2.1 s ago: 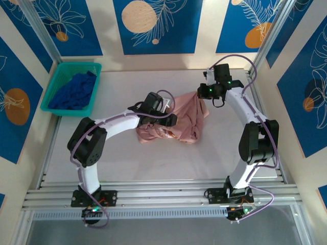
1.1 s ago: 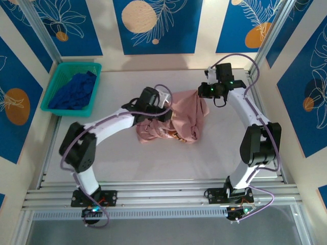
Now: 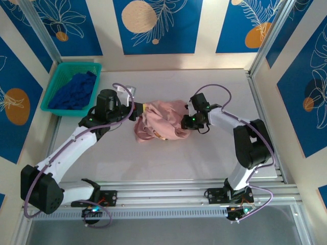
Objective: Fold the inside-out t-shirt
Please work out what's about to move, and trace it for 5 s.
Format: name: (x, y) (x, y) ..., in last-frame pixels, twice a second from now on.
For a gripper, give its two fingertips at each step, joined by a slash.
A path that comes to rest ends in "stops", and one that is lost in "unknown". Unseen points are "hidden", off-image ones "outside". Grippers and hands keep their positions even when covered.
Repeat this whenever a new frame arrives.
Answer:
pink t-shirt: (163, 120) (168, 99) (161, 123) (163, 126) (163, 125) (163, 125) stops
robot's left gripper: (144, 106)/(144, 106) (135, 78)/(135, 78) (125, 111)/(125, 111) (126, 121)/(126, 121) (127, 118)/(127, 118) (126, 118)/(126, 118) (123, 120)/(129, 120) (151, 122)/(162, 128) (164, 114)/(166, 115) (170, 120)/(170, 120) (164, 122)/(165, 122)
robot's right gripper: (183, 126)/(186, 126) (207, 80)/(207, 80) (189, 110)/(190, 110) (179, 126)/(184, 123) (165, 136)/(171, 125) (170, 120)/(170, 119) (172, 110)/(172, 110) (171, 109)/(171, 109) (174, 111)/(174, 111) (174, 122)/(184, 120) (174, 127)/(175, 127)

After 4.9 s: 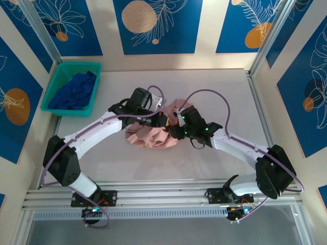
robot's left gripper: (167, 122)/(167, 122) (149, 115)/(154, 116) (151, 125)/(158, 129) (163, 127)/(167, 130) (158, 116)/(158, 116) (155, 108)/(155, 108) (157, 109)/(157, 109) (156, 111)/(156, 111) (143, 108)/(144, 108) (141, 114)/(148, 119) (156, 117)/(159, 120)
robot's right gripper: (172, 130)/(177, 128) (171, 125)/(171, 124) (171, 125)/(171, 124) (172, 124)/(172, 124) (177, 113)/(177, 113) (178, 109)/(183, 108) (164, 125)/(169, 119) (161, 120)/(162, 119) (166, 120)/(166, 120) stops

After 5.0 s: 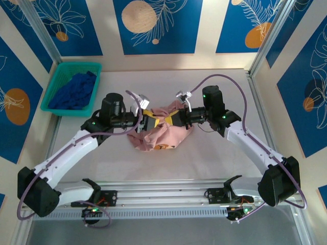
robot's left gripper: (156, 117)/(159, 120) (161, 116)/(161, 116) (159, 111)/(159, 111) (157, 109)/(159, 110) (145, 115)/(153, 118) (154, 120)/(162, 125) (157, 112)/(157, 112) (149, 110)/(149, 110) (135, 110)/(135, 110) (133, 123)/(141, 125) (143, 121)/(155, 128)
robot's right gripper: (166, 119)/(166, 119) (170, 112)/(173, 110) (166, 119)/(171, 112) (162, 116)/(162, 115) (167, 113)/(167, 113) (168, 113)/(168, 113) (168, 113)/(169, 113) (171, 109)/(171, 109) (165, 111)/(166, 111) (160, 110)/(160, 110) (160, 109)/(160, 109)

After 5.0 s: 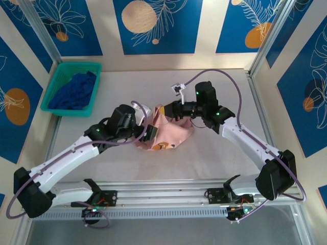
pink t-shirt: (163, 128) (162, 127) (162, 127) (163, 128) (164, 130) (167, 133) (167, 133) (167, 133) (171, 112) (168, 87) (168, 114)
robot's left gripper: (143, 121)/(155, 128) (136, 116)/(142, 118) (140, 118)/(142, 118) (146, 128)/(147, 128) (160, 148)/(162, 149) (142, 128)/(150, 130) (127, 122)/(138, 120) (136, 126)/(144, 125) (143, 114)/(143, 114) (149, 95)/(150, 97) (133, 129)/(143, 130)
robot's right gripper: (160, 109)/(160, 109) (161, 109)/(161, 109) (163, 108)/(163, 108) (169, 109)/(170, 109) (180, 130)/(180, 129) (192, 142)/(202, 143) (182, 108)/(192, 109) (179, 111)/(183, 111) (184, 90)/(185, 90) (209, 85)/(216, 86) (175, 118)/(184, 117)

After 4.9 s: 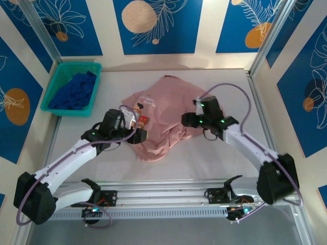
robot's left gripper: (137, 131)/(146, 134) (150, 137)/(160, 141) (161, 142)/(161, 142) (141, 124)/(141, 124) (144, 130)/(144, 130) (144, 130)/(144, 130) (133, 137)/(139, 138) (148, 126)/(159, 132) (164, 123)/(164, 123) stops
robot's right gripper: (183, 119)/(193, 118) (174, 124)/(183, 124) (176, 131)/(177, 131) (185, 121)/(185, 121) (171, 131)/(181, 124) (169, 127)/(172, 123) (171, 115)/(172, 115) (172, 120)/(172, 120) (177, 121)/(177, 121) (178, 124)/(186, 120) (162, 129)/(172, 122)

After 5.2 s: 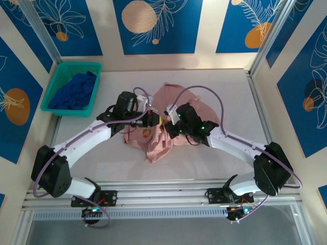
robot's left gripper: (162, 120)/(162, 120) (140, 121)/(148, 123) (152, 134)/(159, 137) (156, 129)/(157, 129) (153, 119)/(153, 119) (154, 122)/(154, 122) (151, 120)/(151, 120) (136, 118)/(143, 121) (153, 123)/(158, 128) (159, 123)/(159, 123) (159, 113)/(159, 113)
robot's right gripper: (166, 125)/(167, 124) (166, 123)/(166, 123) (167, 121)/(167, 121) (169, 121)/(169, 121) (178, 123)/(183, 122) (172, 129)/(180, 122) (166, 121)/(166, 120) (163, 119)/(163, 119) (164, 119)/(164, 119) (166, 120)/(166, 119) (171, 121)/(180, 115)

